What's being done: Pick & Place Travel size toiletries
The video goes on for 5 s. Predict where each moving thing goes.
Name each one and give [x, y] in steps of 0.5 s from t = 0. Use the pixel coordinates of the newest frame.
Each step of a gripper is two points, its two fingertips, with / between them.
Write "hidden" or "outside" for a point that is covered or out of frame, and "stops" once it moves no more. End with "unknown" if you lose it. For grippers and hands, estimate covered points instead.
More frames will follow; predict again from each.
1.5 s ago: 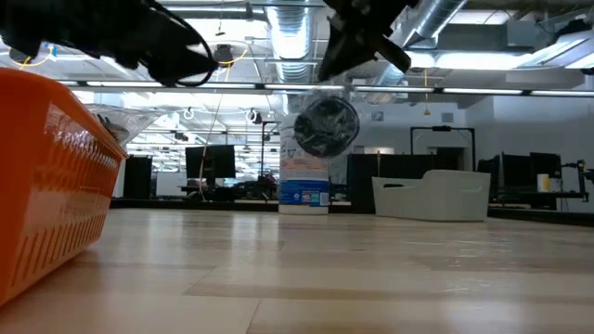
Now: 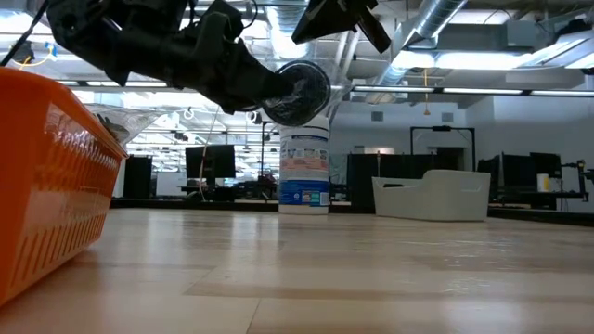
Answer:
dark round container in a clear plastic bag: [301, 93] hidden hidden hidden hidden hidden hidden hidden hidden hidden [19, 46]
robot's left gripper: [286, 96]/[288, 87] [287, 88]/[287, 87] [232, 54]/[231, 52] outside outside outside outside outside outside outside [47, 50]/outside
robot's right gripper: [293, 40]/[293, 40] [292, 40]/[292, 40] [299, 10]/[307, 21] [308, 4]/[318, 18] [310, 7]/[319, 21] stops

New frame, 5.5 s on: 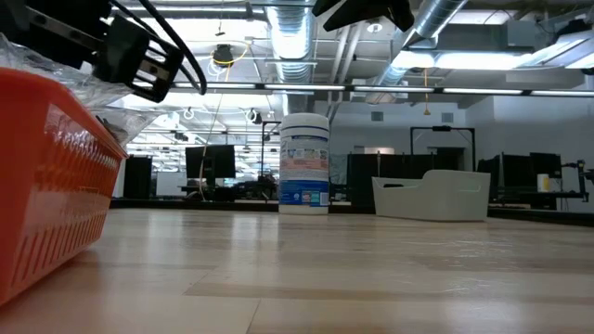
robot's left gripper: [111, 69]/[38, 39] outside outside outside [110, 4]/[110, 4] [107, 32]/[107, 32] [106, 40]/[106, 39] [107, 38]/[107, 38] [106, 37]/[106, 37] [106, 37]/[106, 37] [113, 40]/[112, 40]
robot's right gripper: [314, 13]/[323, 26] [313, 10]/[322, 23] outside outside outside/[447, 10] [465, 44]/[463, 49] [464, 56]/[464, 57] [463, 61]/[462, 62] stops

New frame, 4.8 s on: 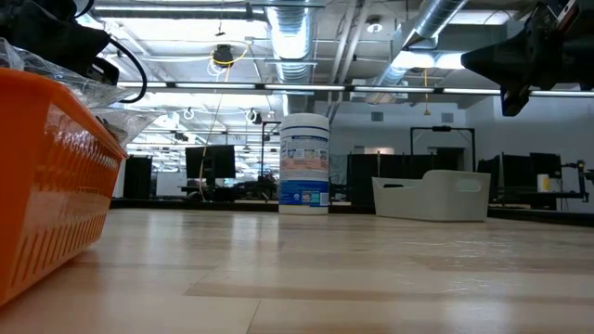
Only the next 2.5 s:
robot's left gripper: [107, 38]/[107, 37] [137, 56]/[137, 56] [153, 71]/[153, 70] stops

